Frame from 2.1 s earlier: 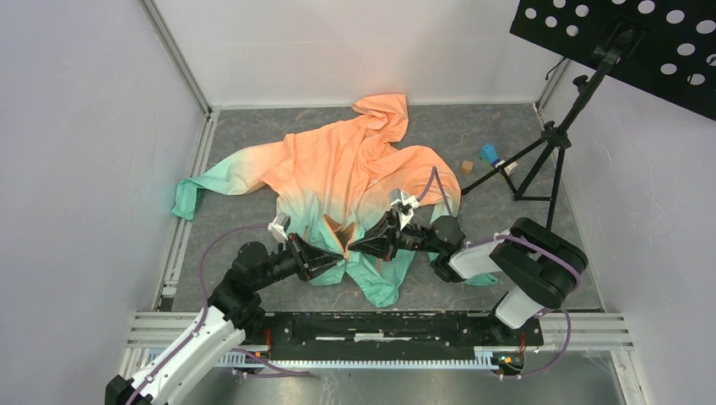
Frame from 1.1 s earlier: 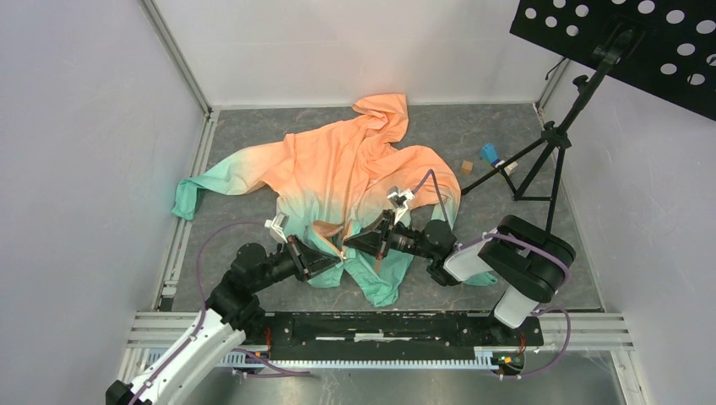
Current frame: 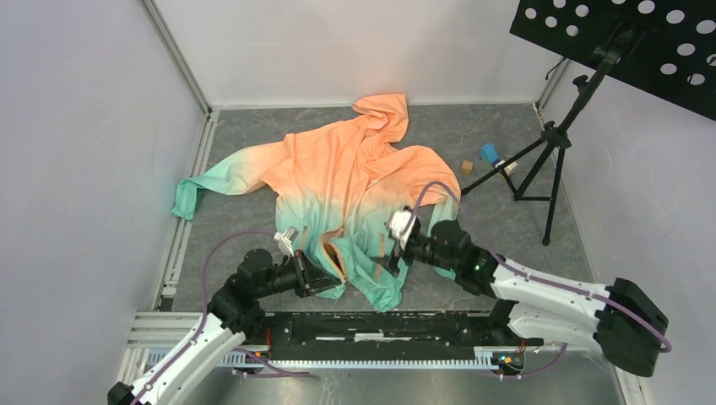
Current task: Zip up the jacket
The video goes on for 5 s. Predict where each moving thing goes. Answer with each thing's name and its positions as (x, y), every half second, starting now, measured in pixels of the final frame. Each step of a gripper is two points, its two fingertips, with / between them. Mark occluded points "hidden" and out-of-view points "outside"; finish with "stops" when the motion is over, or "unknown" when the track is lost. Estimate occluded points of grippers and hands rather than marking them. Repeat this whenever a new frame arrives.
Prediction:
robot's right gripper: (371, 257)/(384, 226) (366, 312)/(360, 287) (349, 298)/(348, 278) (345, 289)/(346, 273) (345, 288)/(346, 272) (344, 286)/(346, 270) (345, 285)/(346, 275) (344, 281)/(344, 280) (344, 280)/(345, 274) (350, 291)/(349, 273) (345, 291)/(340, 276)

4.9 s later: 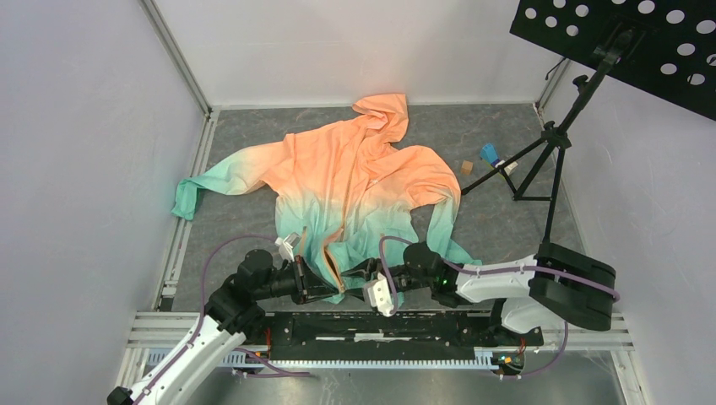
robot's left gripper: (337, 290)/(337, 290) (337, 291)/(337, 291) (337, 291)/(337, 291) (337, 291)/(337, 291) (336, 291)/(336, 291) (330, 286)/(330, 286) (322, 286)/(330, 282) (328, 271)/(332, 270) (318, 296)/(318, 296) (309, 308)/(309, 308) (316, 297)/(316, 297)
robot's right gripper: (345, 292)/(341, 276) (348, 295)/(342, 281) (345, 290)/(341, 281) (345, 289)/(343, 284) (343, 283)/(343, 283) (334, 258)/(334, 258) (335, 249)/(335, 249) (328, 253)/(328, 253) (351, 209)/(351, 209) (389, 143)/(389, 143) (393, 115)/(393, 115)

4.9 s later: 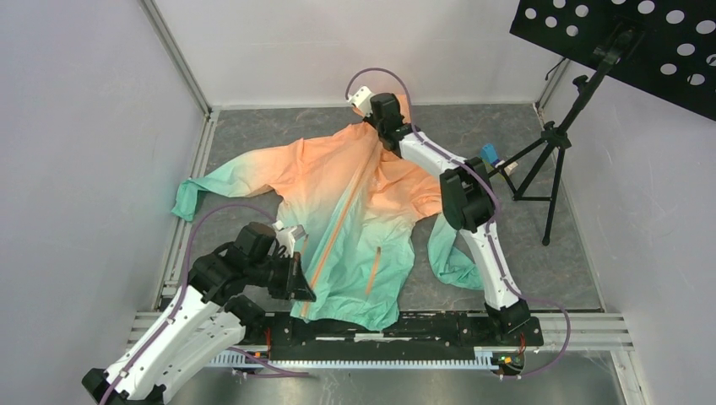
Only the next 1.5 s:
robot's left gripper: (315, 298)/(315, 298) (314, 281)/(331, 279) (295, 208)/(321, 214) (230, 159)/(261, 176)
robot's right gripper: (394, 115)/(394, 115) (393, 115)/(417, 98) (407, 164)/(438, 141) (492, 169)/(537, 150)

